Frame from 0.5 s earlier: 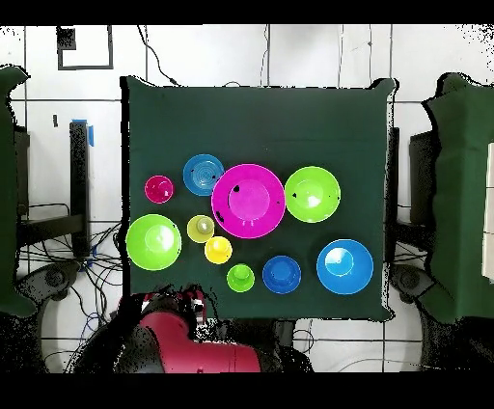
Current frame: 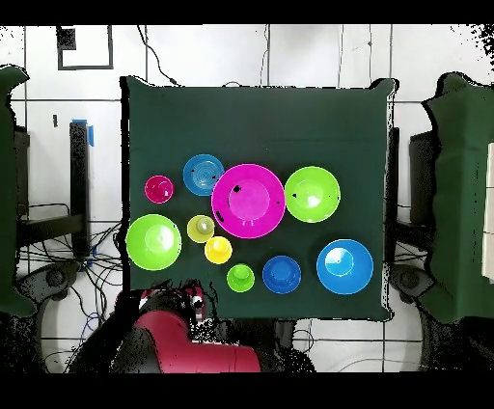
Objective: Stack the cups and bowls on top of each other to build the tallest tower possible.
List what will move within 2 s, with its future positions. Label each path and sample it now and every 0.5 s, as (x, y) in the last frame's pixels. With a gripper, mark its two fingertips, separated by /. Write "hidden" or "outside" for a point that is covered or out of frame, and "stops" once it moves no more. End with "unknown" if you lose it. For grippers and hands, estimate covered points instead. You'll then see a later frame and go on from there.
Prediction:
gripper: (171, 280)/(193, 279) (176, 264)/(197, 264) (186, 233)/(206, 234) stops

